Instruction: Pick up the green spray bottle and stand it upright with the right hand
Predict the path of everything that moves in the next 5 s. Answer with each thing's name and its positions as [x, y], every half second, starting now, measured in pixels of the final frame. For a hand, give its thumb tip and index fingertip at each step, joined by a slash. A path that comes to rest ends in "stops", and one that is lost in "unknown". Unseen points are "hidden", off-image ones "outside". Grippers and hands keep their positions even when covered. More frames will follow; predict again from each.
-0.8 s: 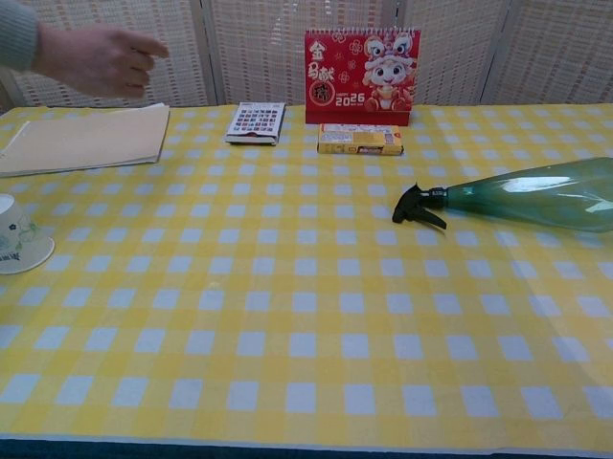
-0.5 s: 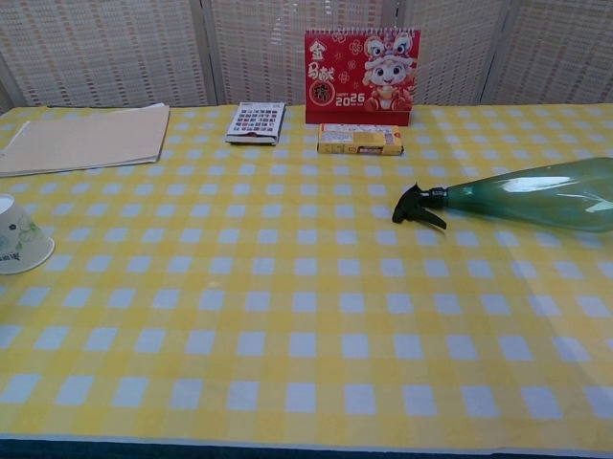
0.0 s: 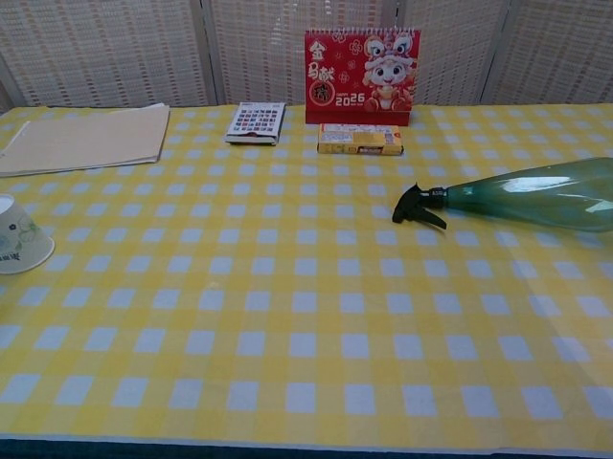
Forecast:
green spray bottle: [531, 196] [531, 196] [531, 196] [529, 195] [517, 179] [498, 116] [524, 98] [535, 125] [539, 136] [548, 139] [551, 141]
robot hand: outside outside [534, 217]/[492, 160] [517, 220]/[486, 173] [504, 199]/[484, 159] [477, 118]/[475, 96] [512, 94]/[515, 103] [527, 125]/[530, 126] [529, 140]/[530, 132] [537, 147]/[542, 129] [556, 144]/[566, 119]

